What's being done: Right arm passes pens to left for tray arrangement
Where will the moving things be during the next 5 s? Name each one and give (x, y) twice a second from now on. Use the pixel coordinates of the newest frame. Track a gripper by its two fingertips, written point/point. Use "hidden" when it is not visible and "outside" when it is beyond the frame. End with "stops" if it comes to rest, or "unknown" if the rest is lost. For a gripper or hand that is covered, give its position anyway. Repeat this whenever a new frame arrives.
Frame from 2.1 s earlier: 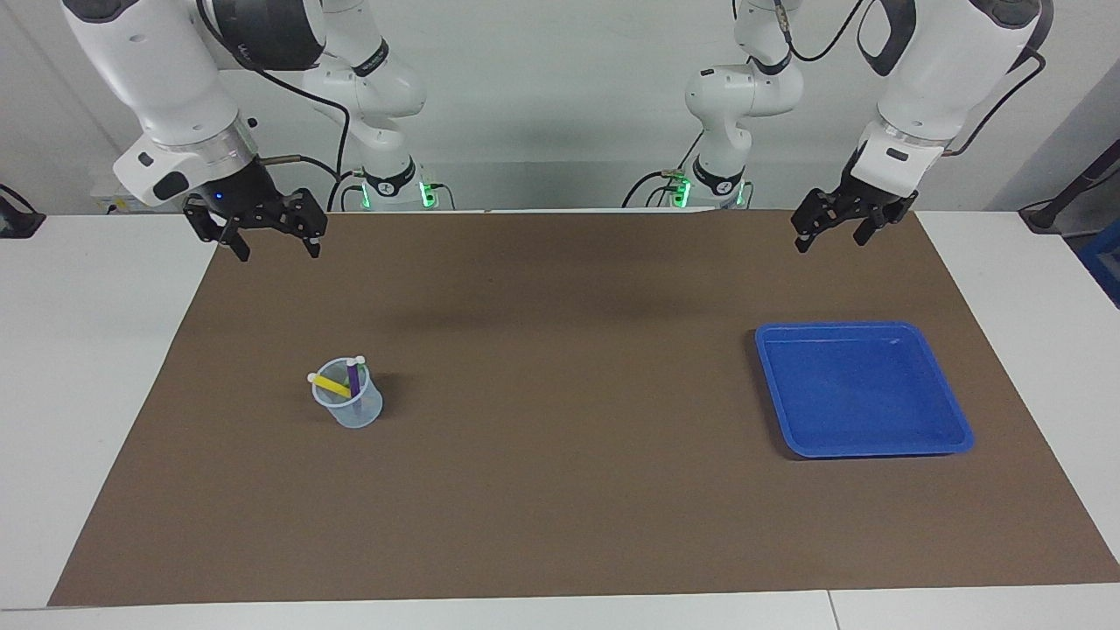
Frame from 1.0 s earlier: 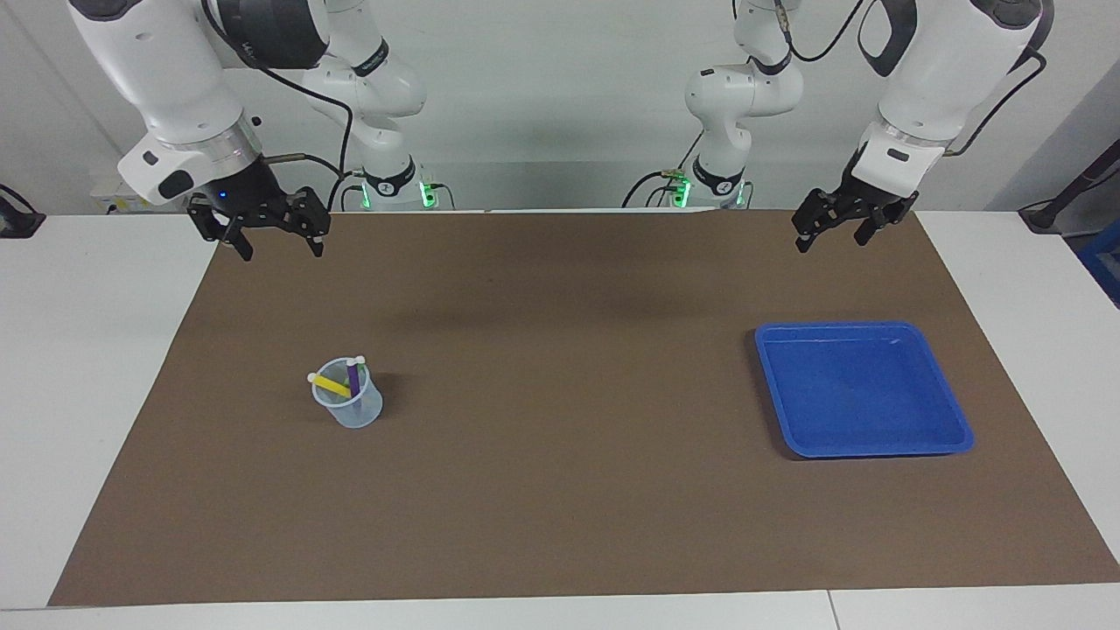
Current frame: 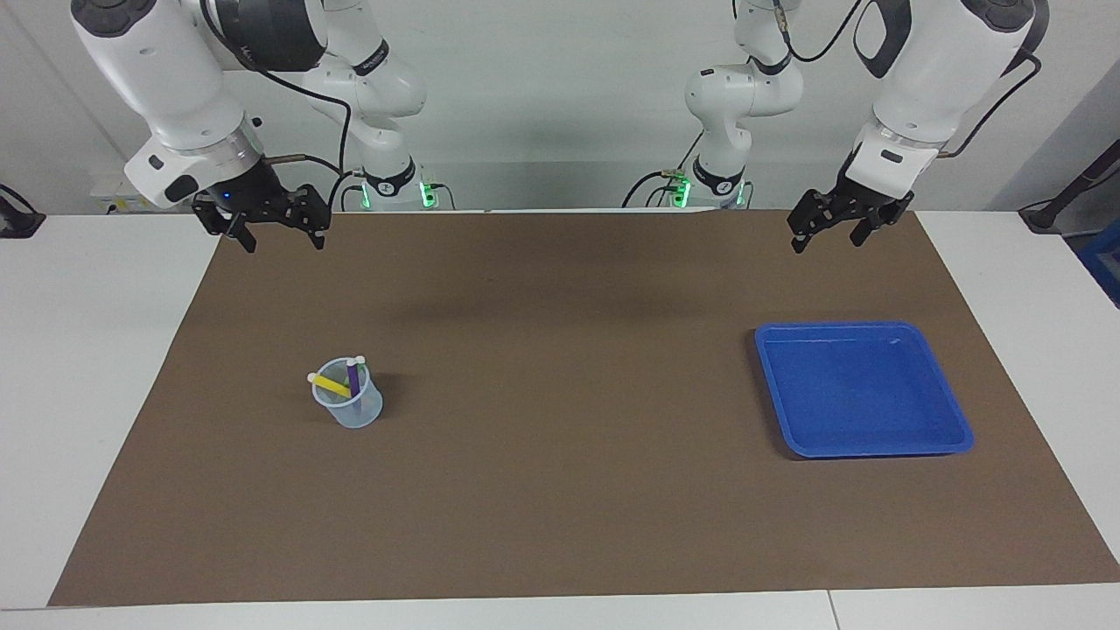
robot's right gripper: (255, 247)/(319, 244) (255, 254)/(319, 248) (221, 310)/(284, 298) (262, 370)/(318, 356) (284, 380)/(336, 357) (291, 390)/(332, 369) (304, 393)/(333, 378) (308, 392)/(334, 379) (313, 390)/(330, 381) stops

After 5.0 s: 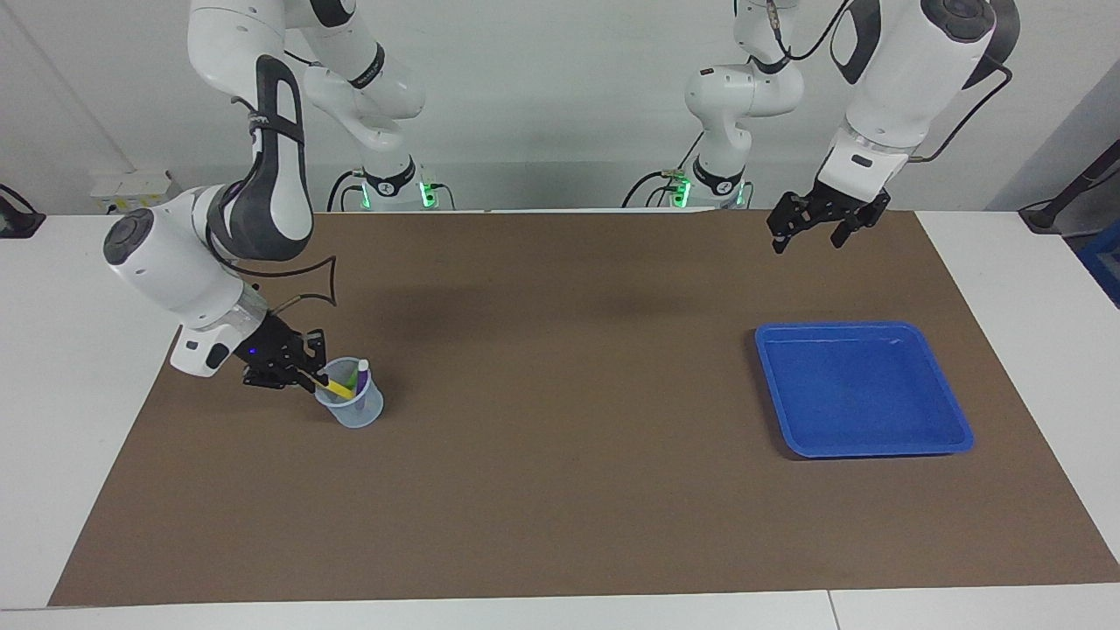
yellow pen: (341, 390) (345, 389) (345, 389) (345, 390) (343, 389) (343, 389) (343, 389) (342, 390) (343, 391) (341, 379) (333, 345)
purple pen: (361, 390) (357, 392) (357, 392) (357, 392) (357, 392) (357, 392) (357, 392) (352, 399) (334, 397) (337, 394) (344, 390)
robot's right gripper: (315, 389)/(326, 383) (318, 387)/(326, 383) (318, 387)/(327, 383) (318, 387)/(329, 381) (317, 385)/(331, 377) (313, 384)/(327, 377) (311, 383)/(325, 376) (313, 382)/(324, 376) (313, 381)/(323, 376) (304, 367)/(315, 362) (287, 321)/(298, 316)

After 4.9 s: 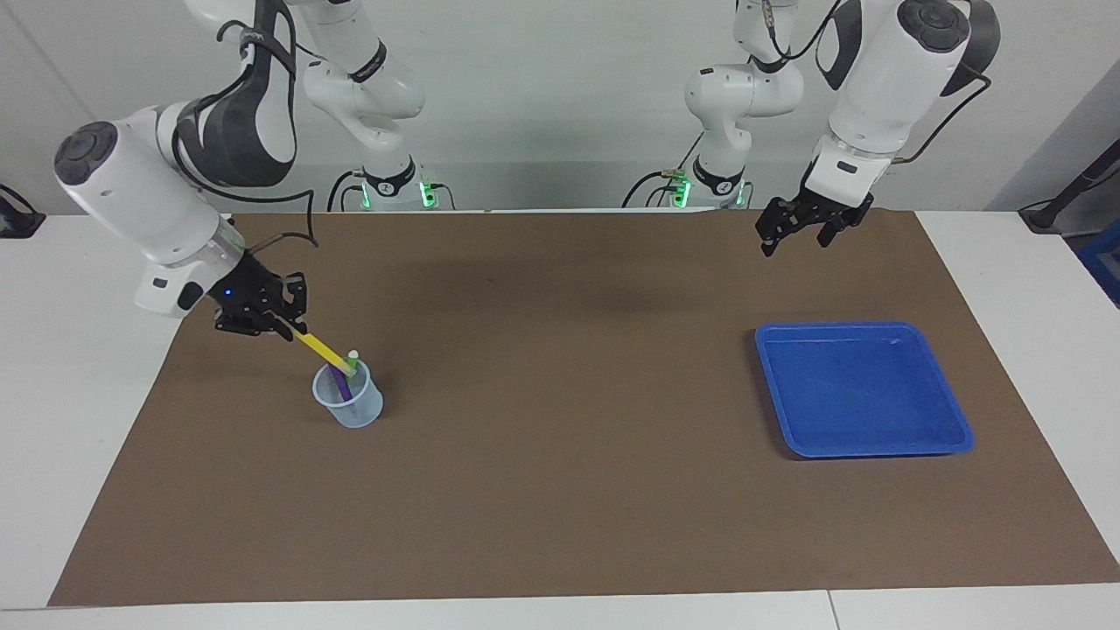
yellow pen: (325, 352) (358, 321) (451, 317) (547, 331) (577, 339) stops
robot's left gripper: (769, 252)/(821, 243) (755, 254)/(799, 240) (718, 259)/(750, 239) (652, 261)/(662, 232) (617, 292)/(605, 263) (590, 335)/(575, 306) (583, 348)/(565, 321) (576, 350)/(564, 331) (571, 350)/(568, 344) stops
robot's right gripper: (292, 336)/(303, 330) (283, 276)/(295, 271) (421, 291)/(431, 287) (511, 304)/(520, 302) (545, 311)/(554, 310) stops

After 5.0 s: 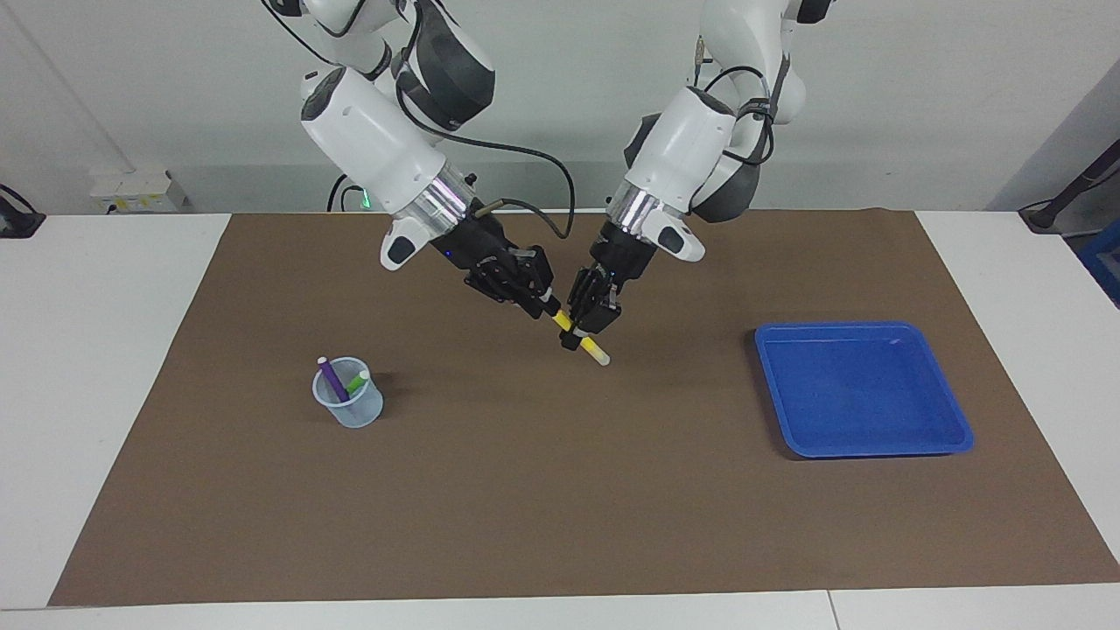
yellow pen: (577, 334) (572, 329) (589, 326) (661, 330) (741, 334) (829, 338) (888, 349) (910, 373) (922, 385) (916, 383) (911, 385)
green pen: (350, 392) (350, 392) (350, 392) (350, 392) (350, 392) (350, 392) (350, 392) (350, 391) (349, 388) (347, 370) (353, 342)
robot's left gripper: (569, 348)/(567, 343) (564, 343)/(564, 338) (579, 339)/(582, 333) (641, 341)/(646, 336) (731, 343)/(738, 339) (817, 344)/(826, 342) (882, 354)/(891, 354) (910, 381)/(920, 380) (916, 389)/(926, 388) (907, 386)/(916, 386) (898, 384)/(926, 384)
robot's right gripper: (541, 314)/(555, 311) (522, 314)/(559, 308) (422, 335)/(469, 326) (358, 362)/(408, 352) (334, 379)/(382, 367) (338, 389)/(381, 377) (345, 387)/(376, 378) (351, 383)/(370, 378) (354, 382)/(365, 379) (346, 370)/(358, 367) (337, 328)/(350, 325)

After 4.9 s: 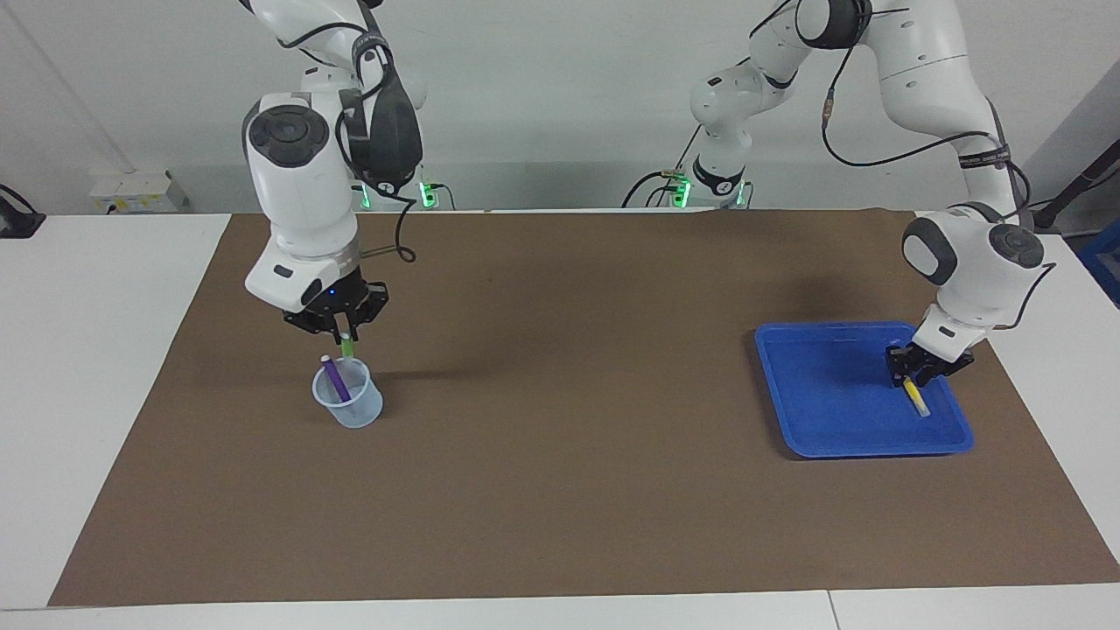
green pen: (347, 345) (377, 332) (407, 319) (484, 328) (551, 333) (582, 334) stops
robot's left gripper: (900, 385)/(921, 384) (908, 381)/(941, 381) (885, 369)/(925, 367) (779, 353)/(819, 338) (705, 345)/(730, 314) (646, 344)/(645, 302) (614, 347)/(595, 305) (583, 341)/(566, 304) (585, 347)/(572, 324) (583, 345)/(578, 338) (584, 345)/(579, 338)
robot's right gripper: (340, 339)/(352, 336) (344, 314)/(357, 311) (388, 314)/(399, 312) (470, 327)/(478, 328) (518, 324)/(523, 327) (556, 324)/(562, 327) (555, 326)/(561, 329) (555, 326)/(561, 329) (555, 327)/(560, 330) stops

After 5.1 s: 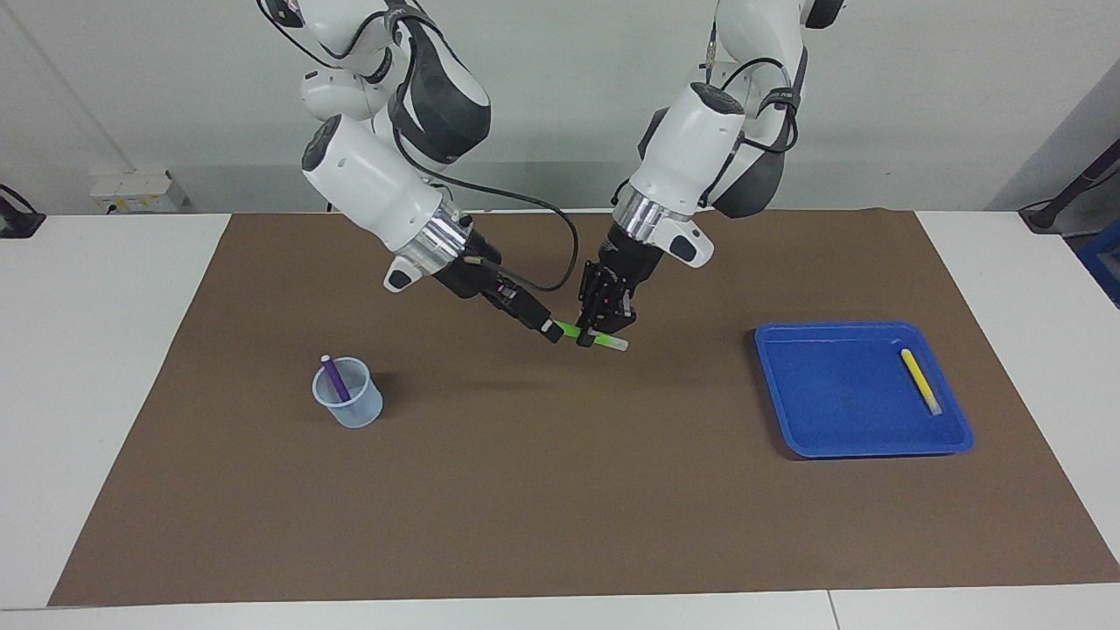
green pen: (590, 336) (641, 343) (735, 337) (828, 339) (877, 354) (885, 377) (885, 387) stops
purple pen: (341, 387) (341, 387) (341, 387) (341, 387) (341, 387) (341, 387) (341, 387) (341, 387) (338, 383) (320, 353) (372, 340)
robot's left gripper: (584, 345)/(580, 338) (636, 352)/(636, 345) (722, 345)/(727, 340) (827, 336)/(835, 334) (866, 353)/(875, 352) (894, 380)/(903, 380) (879, 387)/(888, 387) (877, 387)/(892, 387) (890, 380)/(921, 379) (872, 377)/(903, 370) (789, 370)/(812, 349)
robot's right gripper: (536, 325)/(557, 337) (398, 336)/(440, 340) (321, 367)/(372, 355) (297, 367)/(345, 349) (315, 371)/(345, 359) (317, 370)/(342, 360) (320, 369)/(338, 362) (323, 368)/(335, 363) (321, 365)/(331, 361) (299, 333)/(310, 329) (333, 298)/(344, 295)

